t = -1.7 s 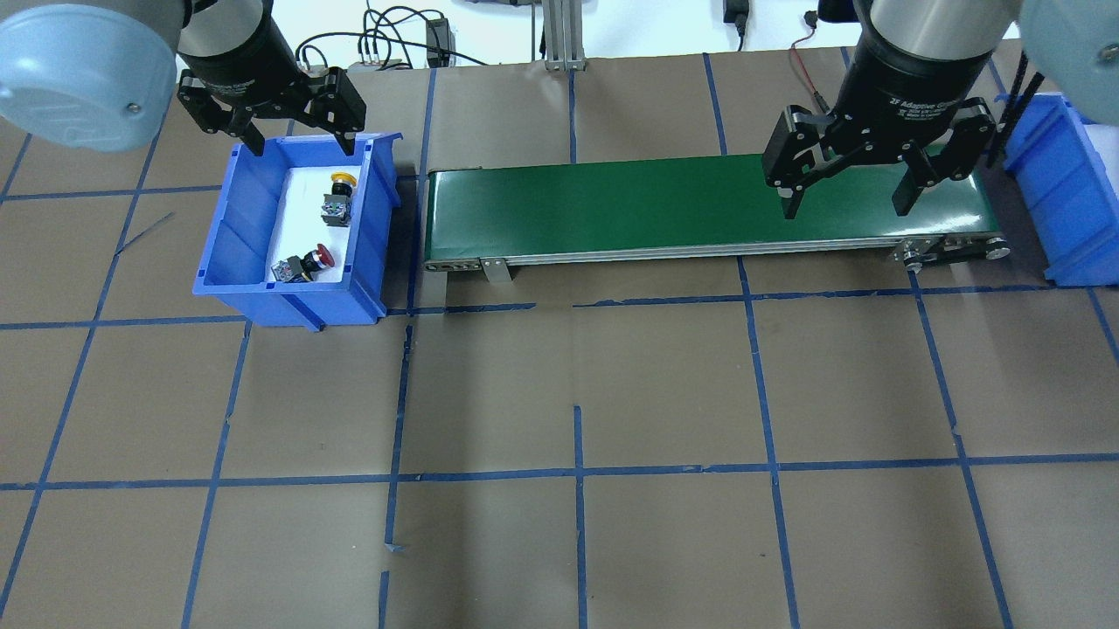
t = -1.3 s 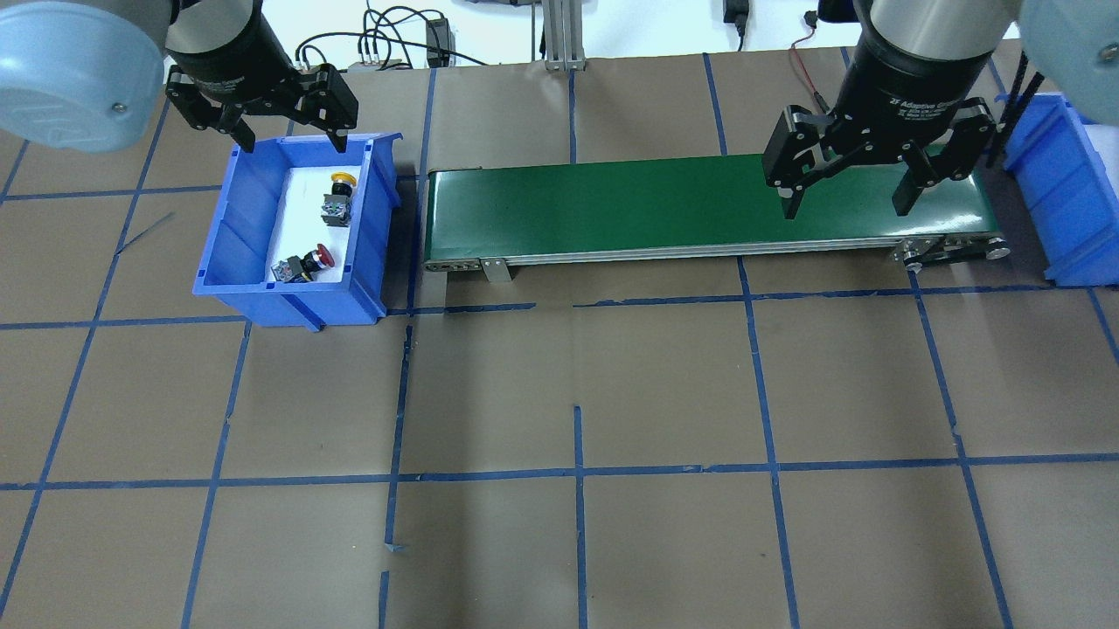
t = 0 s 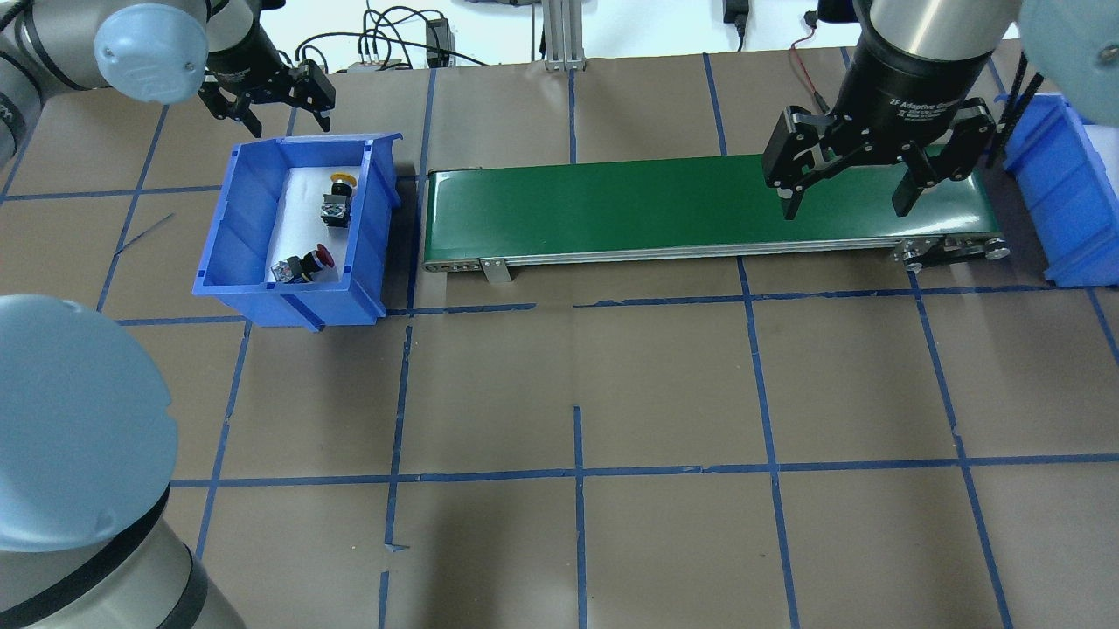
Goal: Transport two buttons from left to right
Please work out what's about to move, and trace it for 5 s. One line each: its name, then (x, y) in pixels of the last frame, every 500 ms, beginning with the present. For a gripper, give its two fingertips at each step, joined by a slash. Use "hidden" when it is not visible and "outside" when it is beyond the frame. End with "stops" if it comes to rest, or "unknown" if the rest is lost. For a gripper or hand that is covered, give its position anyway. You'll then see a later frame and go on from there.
yellow push button: (337, 199) (337, 199) (337, 199) (337, 199) (337, 199) (337, 199) (337, 199) (323, 180) (312, 148) (313, 116) (392, 129)
robot's left gripper: (259, 129)/(323, 123) (278, 152)/(338, 146) (299, 171)/(348, 165) (311, 188)/(358, 182) (315, 190)/(356, 185) (320, 195)/(356, 190) (324, 198)/(358, 193) (316, 172)/(335, 170) (281, 127)/(304, 125) (304, 102)/(328, 99) (397, 109)/(420, 106)

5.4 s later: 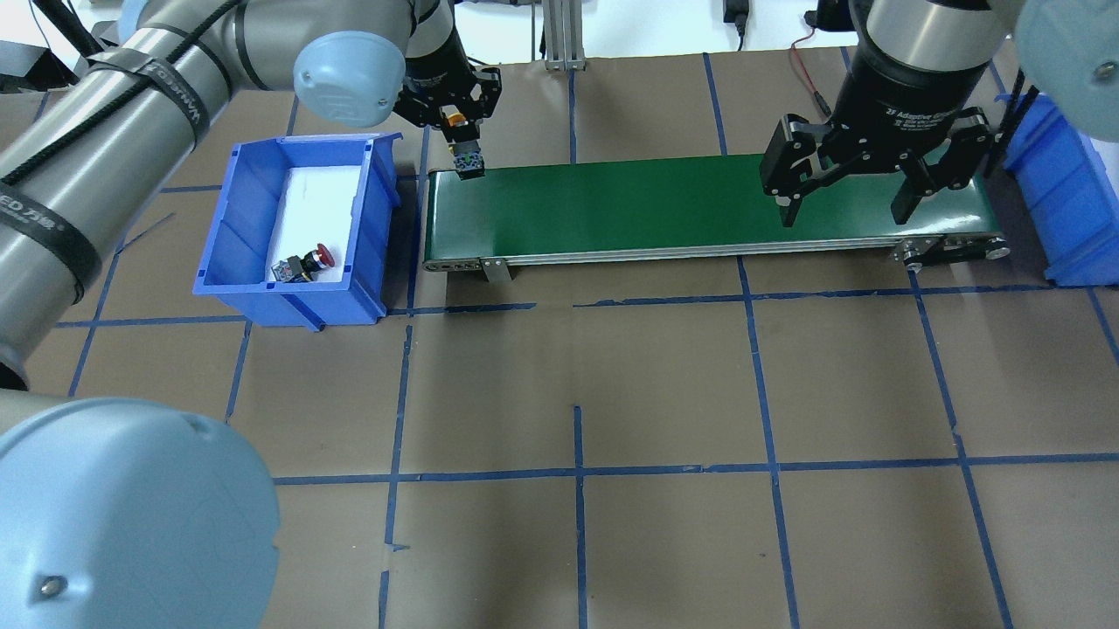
yellow push button: (463, 145) (488, 172) (500, 182) (510, 182) (520, 182) (529, 181) (539, 180) (548, 180) (557, 180) (567, 179) (577, 178)
robot's left gripper: (463, 144)/(484, 141) (479, 165)/(500, 162) (465, 162)/(510, 156) (386, 122)/(450, 116) (273, 112)/(336, 122) (254, 131)/(306, 161) (239, 158)/(283, 196) (254, 188)/(293, 222) (272, 211)/(306, 238) (295, 234)/(328, 259) (299, 244)/(332, 269)
robot's right gripper: (790, 220)/(894, 218) (790, 220)/(894, 218) (790, 220)/(894, 218) (790, 220)/(894, 218) (790, 220)/(894, 218) (790, 221)/(893, 218) (789, 223)/(892, 219) (789, 223)/(891, 218) (789, 223)/(891, 218) (783, 220)/(884, 216) (742, 200)/(831, 193)

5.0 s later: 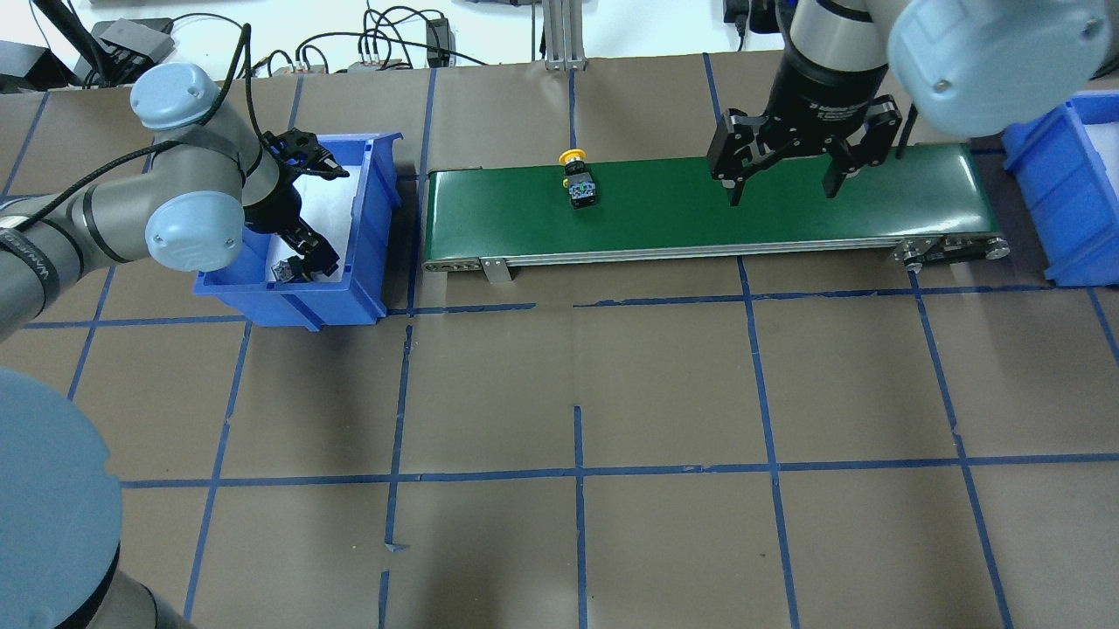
yellow push button: (577, 178) (585, 178) (596, 178) (607, 177) (617, 176) (627, 176) (636, 176) (664, 162) (763, 142) (870, 162) (962, 178)
red push button: (302, 264) (302, 264) (302, 264) (302, 264) (288, 245) (270, 221) (249, 184) (300, 158) (399, 166) (466, 188) (470, 184)
robot's left gripper: (299, 244)/(332, 269) (298, 245)/(330, 270) (301, 249)/(331, 272) (307, 253)/(331, 270) (305, 244)/(323, 256) (275, 207)/(296, 220) (255, 159)/(281, 167) (303, 139)/(332, 140) (397, 154)/(425, 152) (465, 179)/(490, 177) (468, 173)/(493, 171)
robot's right gripper: (739, 200)/(828, 193) (671, 193)/(745, 186) (642, 189)/(709, 184) (621, 180)/(685, 175) (614, 183)/(676, 178) (608, 186)/(668, 181) (628, 189)/(655, 186) (657, 172)/(684, 166) (751, 152)/(778, 143) (881, 180)/(909, 171) (997, 202)/(1027, 195)

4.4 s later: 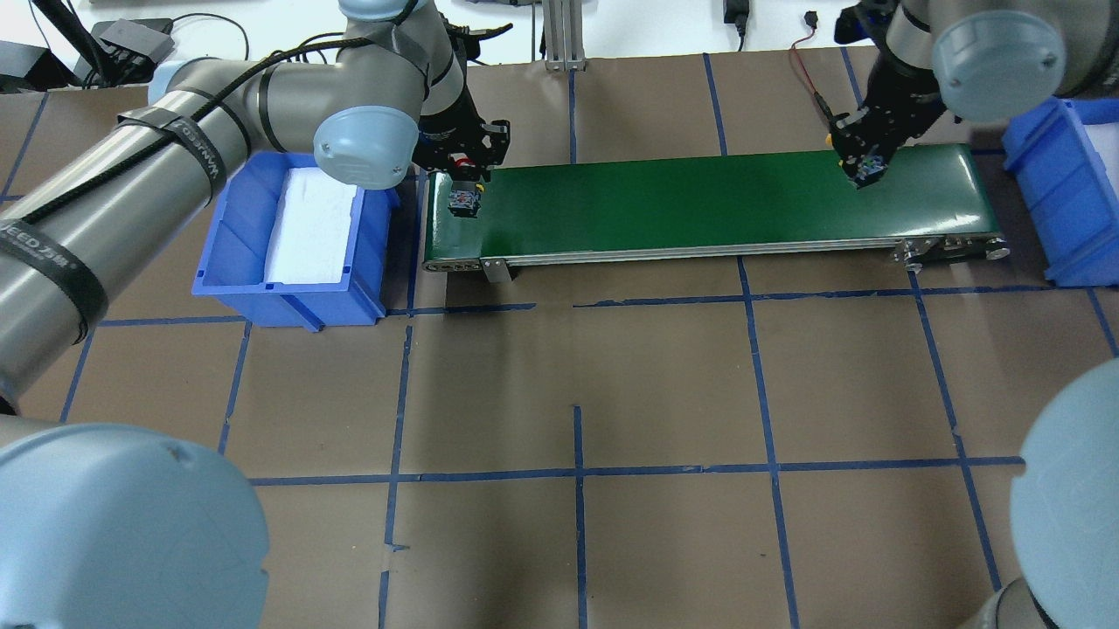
yellow push button: (860, 161) (952, 176) (1043, 192) hidden hidden hidden hidden hidden hidden (1116, 180) (1116, 180)
red push button: (465, 189) (469, 184) (474, 180) (488, 175) (498, 173) (506, 173) (514, 173) (527, 171) (537, 171) (547, 169) (557, 169)
robot's left gripper: (462, 178)/(488, 176) (468, 175)/(493, 173) (470, 167)/(495, 165) (452, 170)/(504, 167) (431, 162)/(494, 160) (384, 134)/(448, 147) (347, 127)/(411, 151) (300, 149)/(368, 177) (239, 187)/(311, 212) (248, 199)/(318, 222) (231, 200)/(303, 226)
robot's right gripper: (868, 175)/(896, 167) (983, 200)/(1012, 193) (1106, 198)/outside outside outside outside outside outside outside outside outside

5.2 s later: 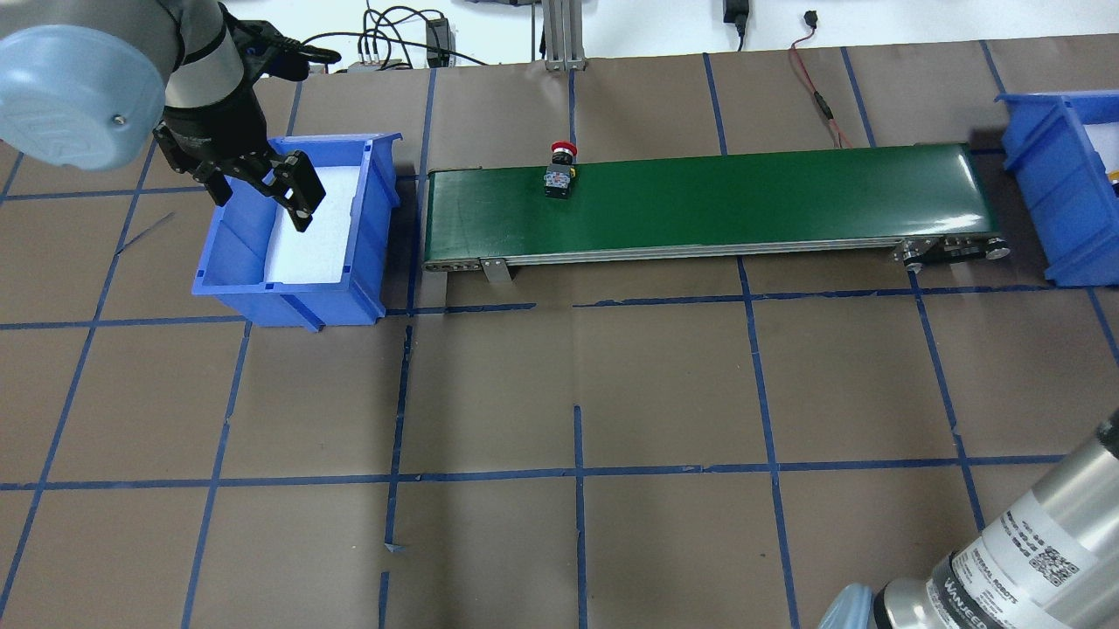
red push button: (559, 169) (569, 169) (577, 169) (587, 169) (600, 168) (609, 168) (619, 167) (630, 166) (639, 166) (647, 166) (658, 165)
robot's left gripper: (229, 201)/(303, 225) (222, 199)/(302, 213) (216, 191)/(298, 203) stops
robot's right gripper: outside outside outside outside outside outside (1111, 152)/outside (1013, 121)/(1064, 109) (892, 116)/(950, 109) (798, 131)/(861, 122) (727, 136)/(793, 132)

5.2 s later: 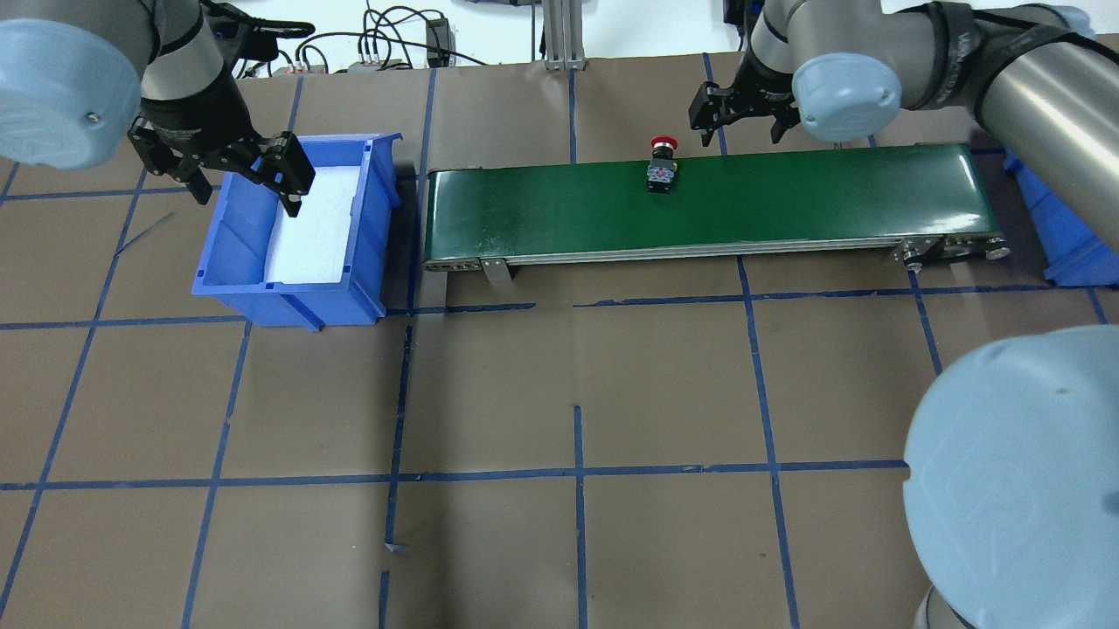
red push button: (663, 164) (672, 164) (678, 164) (690, 164) (700, 163) (755, 157) (861, 146) (1031, 159) hidden hidden hidden
robot's left gripper: (211, 198)/(293, 210) (209, 192)/(292, 204) (215, 197)/(297, 209) (213, 191)/(298, 204) (254, 194)/(341, 202) (267, 188)/(352, 196) stops
robot's right gripper: (705, 142)/(770, 140) (679, 154)/(740, 156) (676, 157)/(737, 161) (674, 161)/(733, 165) (686, 161)/(723, 163) (727, 150)/(754, 150) (851, 139)/(879, 135) (1013, 156)/(1042, 148) outside outside outside

